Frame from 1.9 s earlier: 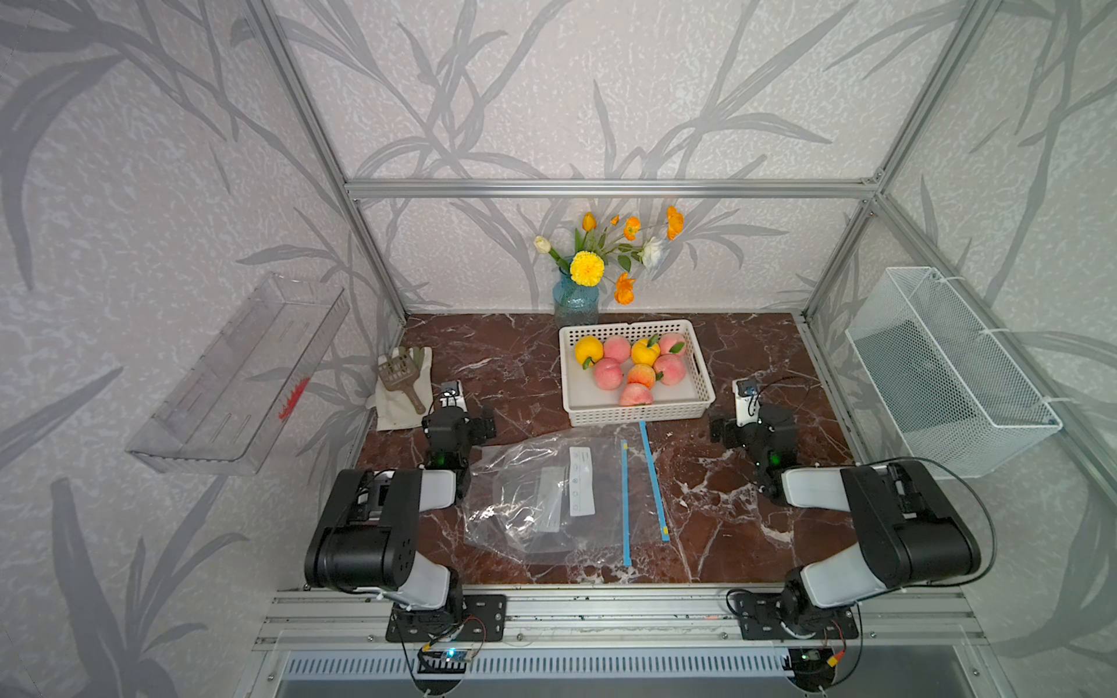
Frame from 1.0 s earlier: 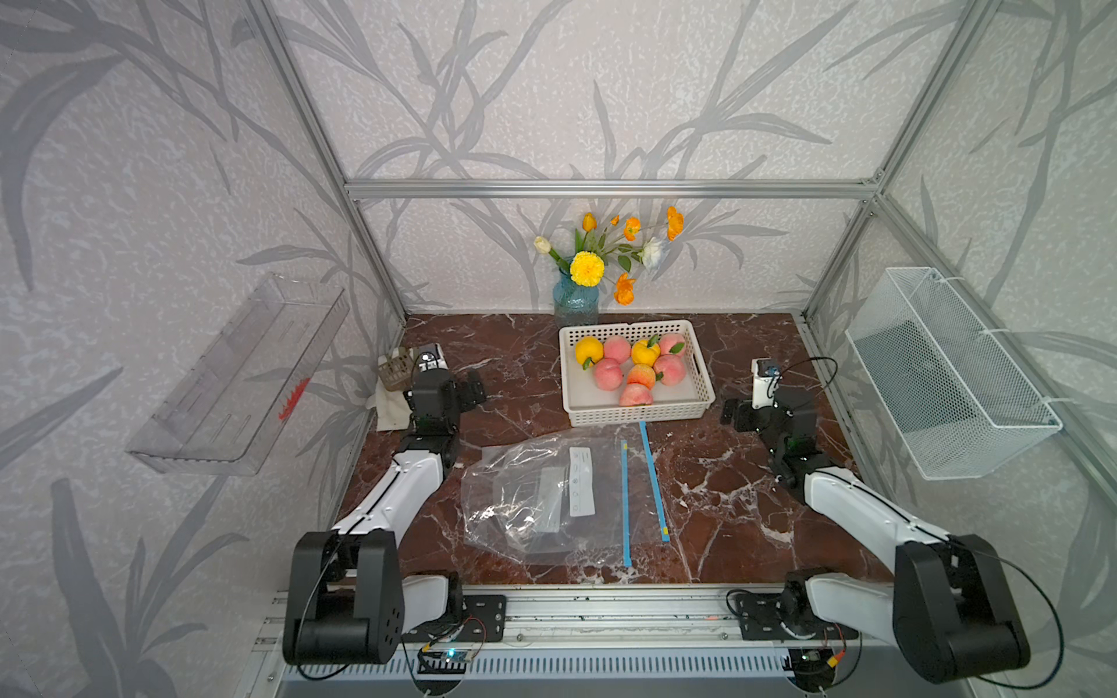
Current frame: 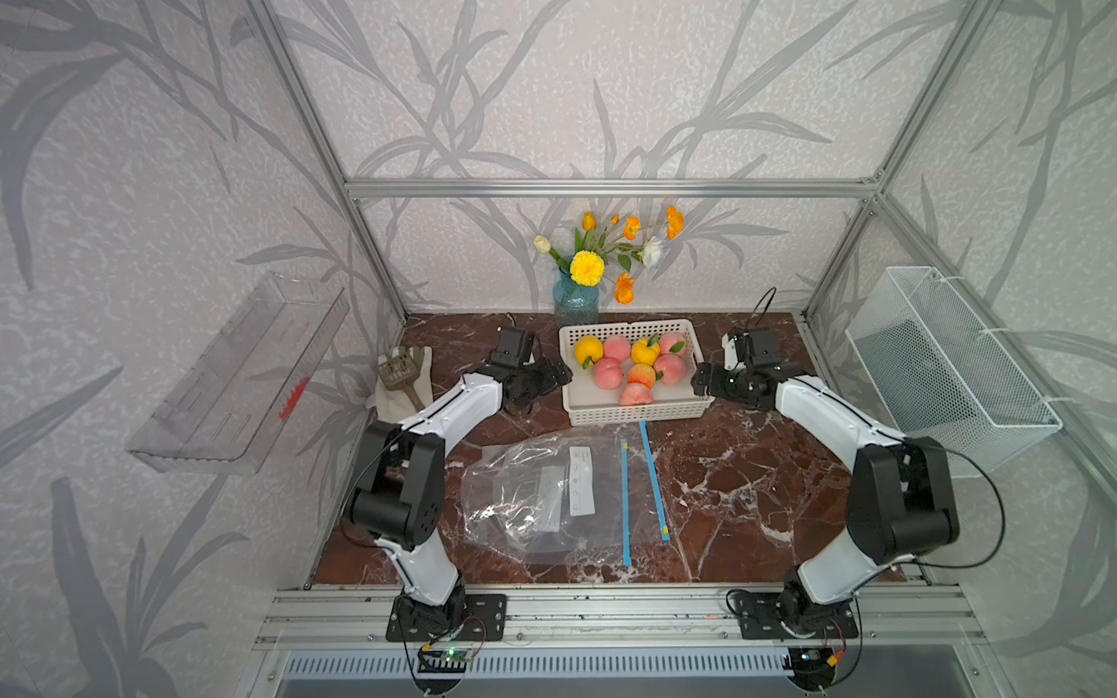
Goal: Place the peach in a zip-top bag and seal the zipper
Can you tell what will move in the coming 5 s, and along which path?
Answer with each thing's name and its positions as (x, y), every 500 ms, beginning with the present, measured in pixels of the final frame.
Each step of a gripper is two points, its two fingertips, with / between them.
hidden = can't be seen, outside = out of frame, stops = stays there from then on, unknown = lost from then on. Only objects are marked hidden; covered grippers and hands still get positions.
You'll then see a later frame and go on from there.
white plastic fruit basket: (635, 372) (657, 372) (700, 372) stops
clear zip-top bag with blue zipper: (569, 489) (569, 489) (569, 489) (569, 489) (569, 489) (568, 487) (564, 487) (564, 484) (558, 486) (546, 435) (550, 425)
pink peach: (607, 373) (628, 373) (670, 373) stops
orange-red peach: (640, 377) (660, 377) (700, 377) stops
yellow peach with leaf: (588, 351) (609, 350) (649, 347) stops
robot's left gripper: (537, 393)/(570, 375) (586, 378)/(617, 363) (625, 379)/(659, 367) (571, 394)/(611, 382) (565, 467)/(603, 450) (556, 482)/(595, 465) (553, 485)/(592, 468) (554, 483)/(593, 467) (548, 484)/(587, 470) (531, 443)/(574, 434) (534, 423)/(579, 422)
robot's right gripper: (694, 382)/(730, 390) (711, 395)/(748, 404) (749, 399)/(791, 410) (671, 443)/(707, 443) (650, 479)/(673, 479) (641, 482)/(659, 483) (635, 482)/(648, 483) (624, 469)/(635, 470) (624, 466)/(625, 466) (584, 425)/(585, 425) (601, 390)/(601, 391)

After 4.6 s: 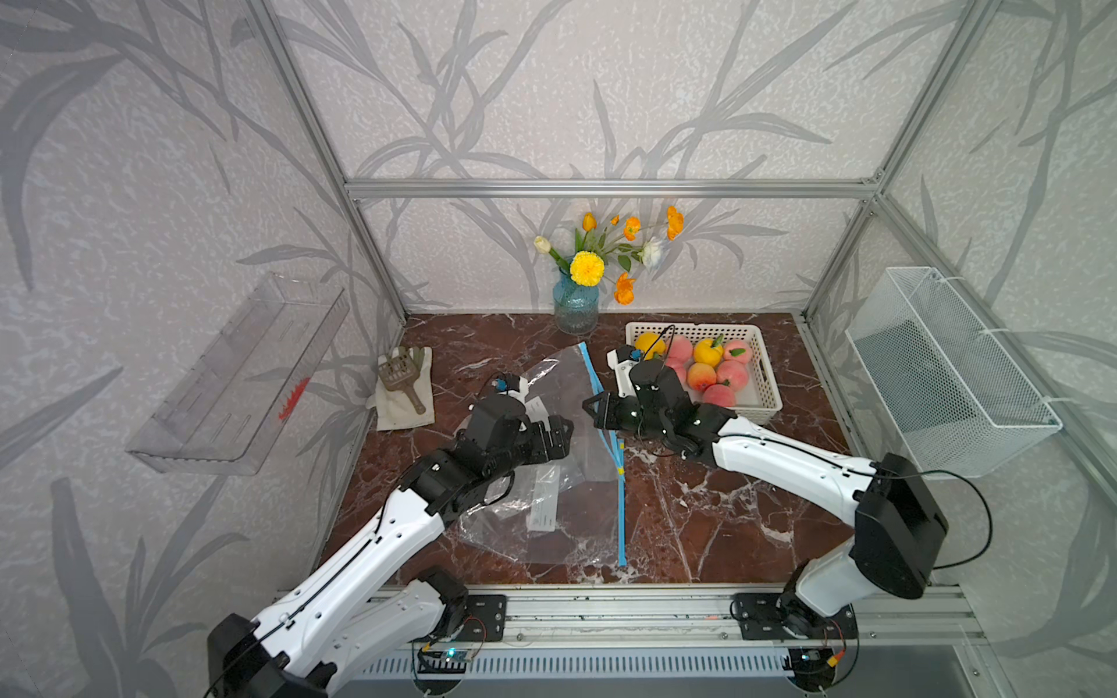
clear zip-top bag with blue zipper: (543, 422) (551, 425) (553, 440) (546, 455) (545, 455) stops
robot's left gripper: (528, 433)/(571, 428) (536, 424)/(580, 424) (546, 453)/(591, 457) (561, 455)/(602, 462) (567, 453)/(601, 463) (562, 460)/(606, 471) (566, 458)/(611, 463) (571, 458)/(599, 463) (581, 461)/(584, 461) stops
robot's right gripper: (583, 407)/(584, 408) (605, 397)/(606, 398) (604, 424)/(605, 425) (599, 434)/(600, 435) (598, 436)/(599, 437) (600, 437)/(601, 438) (600, 439)/(600, 440) (601, 440)/(602, 441) (603, 431)/(617, 446) (625, 423)/(645, 437) (606, 433)/(626, 443)

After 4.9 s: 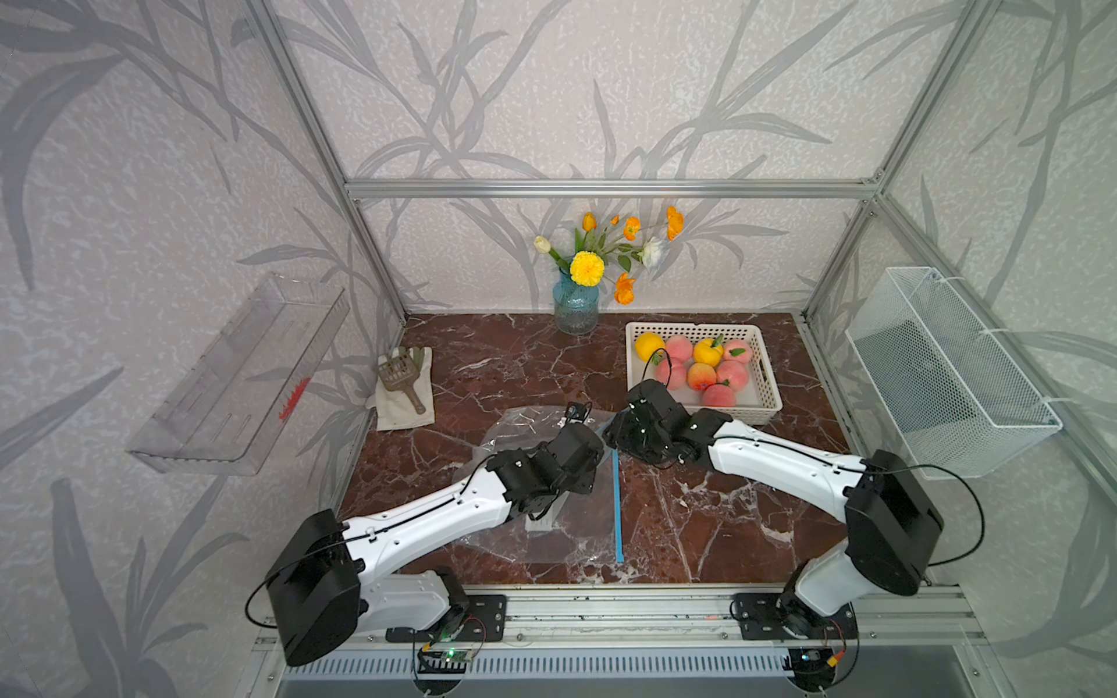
robot's left gripper: (579, 460)/(581, 460) (579, 459)/(580, 459) (576, 443)/(599, 449) (588, 437)/(602, 442) (588, 444)/(601, 447) (587, 446)/(588, 446) (575, 422)/(577, 422) (580, 420)/(582, 420) (592, 423)/(593, 423) (593, 416)/(594, 416) (595, 410)/(596, 410)
robot's right gripper: (605, 434)/(626, 445) (612, 432)/(622, 437) (609, 435)/(610, 435) (607, 442)/(608, 442) (614, 440)/(615, 441) (617, 443)/(622, 444) (608, 430)/(637, 429) (649, 368)/(686, 372) (647, 376)/(686, 376) (647, 374)/(681, 372) (657, 380)/(685, 379)

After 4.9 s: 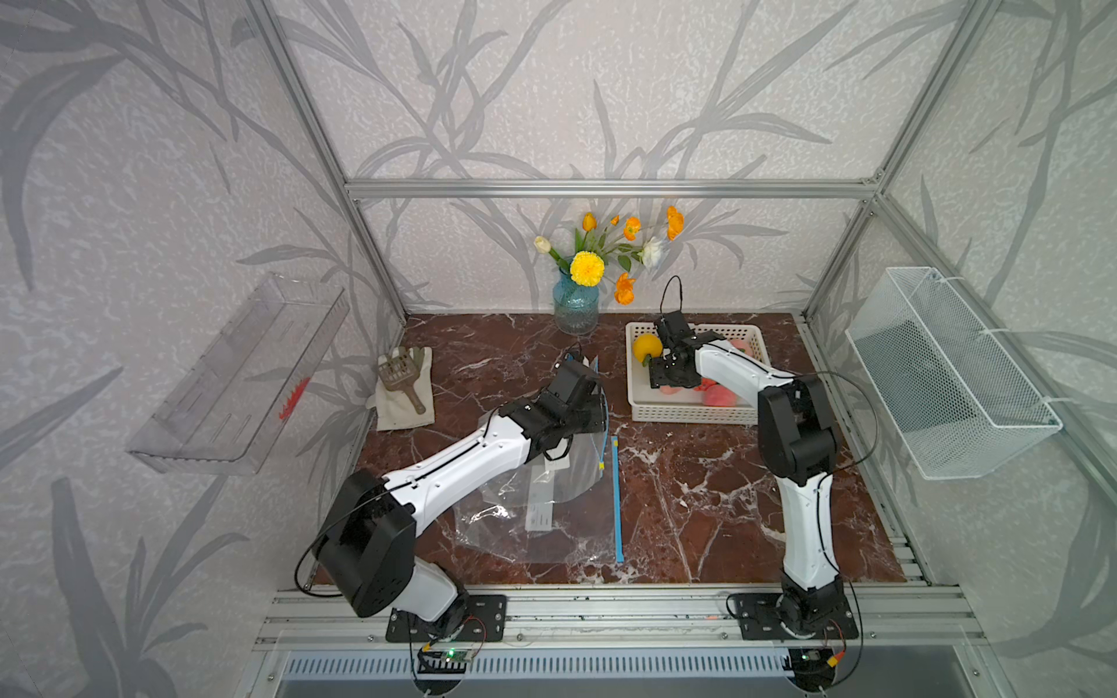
clear zip-top bag with blue zipper: (545, 443) (548, 441) (553, 444) (557, 445) (558, 436) (558, 427) (557, 424) (557, 421) (557, 410) (557, 405) (560, 414)
pink peach: (670, 377) (660, 368) (634, 377) (615, 385) (615, 398) (614, 410) (611, 408) (608, 405) (598, 398) (576, 407) (563, 420)
robot's left gripper: (595, 410)/(596, 410) (600, 406)/(601, 405) (603, 412)/(604, 412) (610, 407)/(611, 407) (599, 403)/(601, 403) (598, 392)/(599, 391) (597, 390)/(598, 390) (591, 387)/(592, 387) (587, 381)/(588, 380) (581, 371)/(582, 371) (593, 386)/(594, 385)
robot's right gripper: (655, 378)/(682, 377) (648, 369)/(672, 370) (618, 382)/(634, 383) (607, 385)/(622, 388) (608, 403)/(630, 400) (600, 419)/(621, 412) (596, 420)/(620, 410) (594, 410)/(627, 396) (607, 395)/(642, 385) (603, 381)/(639, 374) (671, 368)/(712, 373)

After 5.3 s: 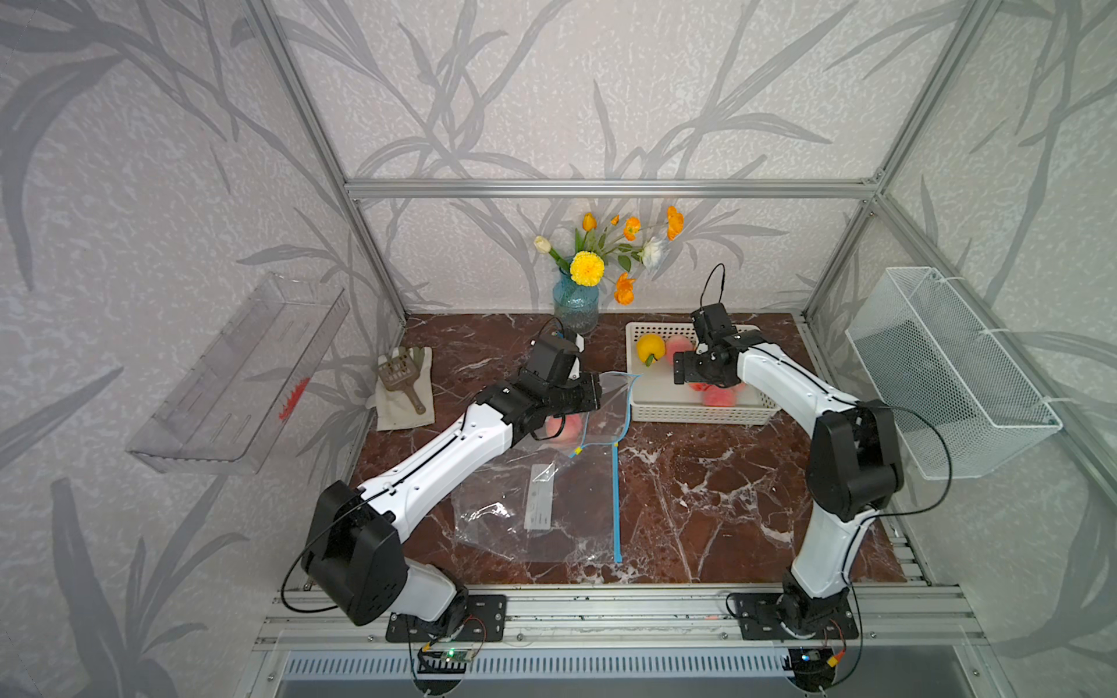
clear zip-top bag with blue zipper: (564, 422) (564, 422) (563, 423) (560, 424) (560, 421) (561, 418) (561, 411) (557, 398) (545, 378) (524, 377) (519, 420)
pink peach: (562, 424) (562, 424) (561, 425) (557, 428) (559, 426) (563, 424) (569, 420) (564, 418) (544, 411) (510, 413) (469, 450)
orange-red peach: (700, 377) (700, 377) (698, 375) (691, 363) (655, 388) (621, 400) (607, 405) (592, 400) (559, 393) (538, 372) hidden
robot's left gripper: (600, 391)/(601, 391) (601, 392)/(602, 392) (601, 393)/(602, 393) (591, 393)/(592, 393) (594, 392)/(594, 392) (595, 393)/(595, 392) (589, 376)/(590, 375) (583, 371)/(585, 371) (551, 347)/(552, 347) (475, 330)/(477, 329) (559, 391)/(560, 391)
robot's right gripper: (680, 373)/(719, 374) (680, 375)/(714, 370) (685, 379)/(709, 375) (679, 361)/(703, 360) (648, 391)/(667, 388) (603, 413)/(622, 404) (601, 405)/(624, 397) (588, 389)/(621, 376) (607, 372)/(645, 358) (639, 366)/(679, 366) (638, 349)/(671, 359)

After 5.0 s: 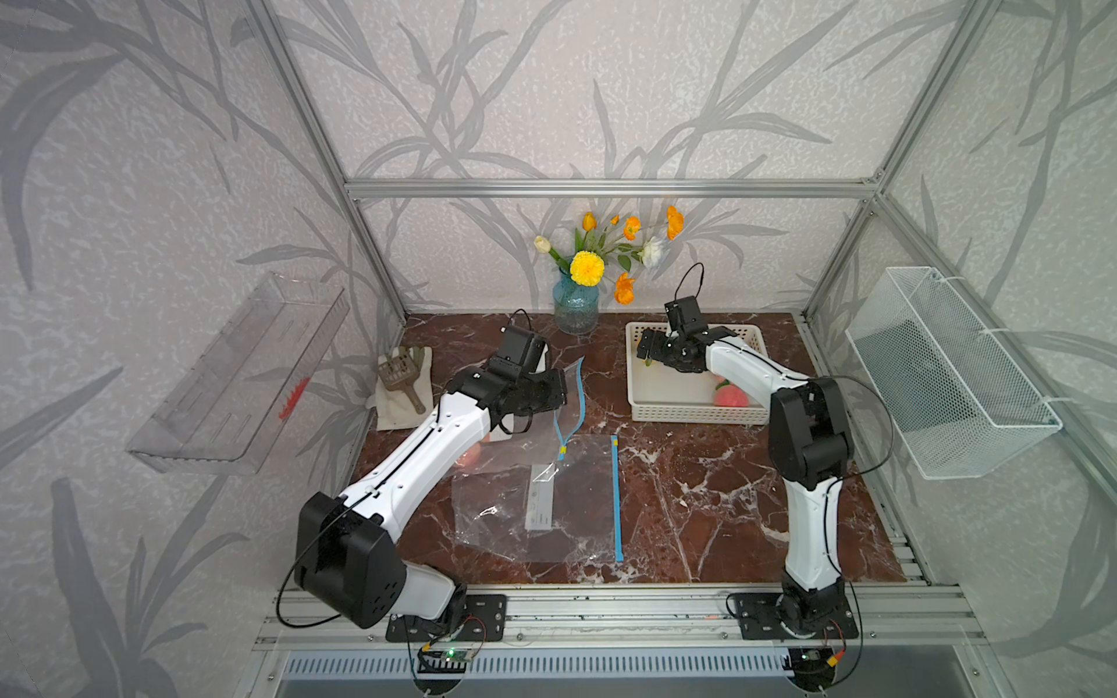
clear zip-top bag with blue zipper: (518, 422) (527, 420) (525, 419) (521, 416) (528, 396) stops
clear zip-top bag with blue zipper: (538, 499) (543, 501) (545, 501) (546, 503) (571, 511) stops
pink peach: (466, 452) (475, 452) (476, 452) (477, 451) (501, 433) stops
yellow peach with leaf: (649, 347) (648, 351) (648, 353) (655, 365) (656, 349) (626, 350) (596, 362) (584, 371) (573, 384) (559, 397) (525, 415)
robot's left gripper: (562, 394)/(563, 394) (576, 391)/(576, 391) (573, 390)/(574, 390) (562, 388)/(564, 388) (551, 365)/(553, 365) (567, 372)/(568, 372) (569, 371)/(570, 371) (561, 366)/(562, 366) (559, 365)/(560, 365) stops
robot's right gripper: (638, 347)/(670, 358) (635, 338)/(663, 346) (637, 348)/(662, 353) (642, 362)/(666, 367) (645, 350)/(668, 355) (615, 355)/(632, 351) (588, 369)/(602, 361) (572, 379)/(592, 369) (572, 384)/(598, 370) (559, 399)/(589, 379) (576, 390)/(611, 367)

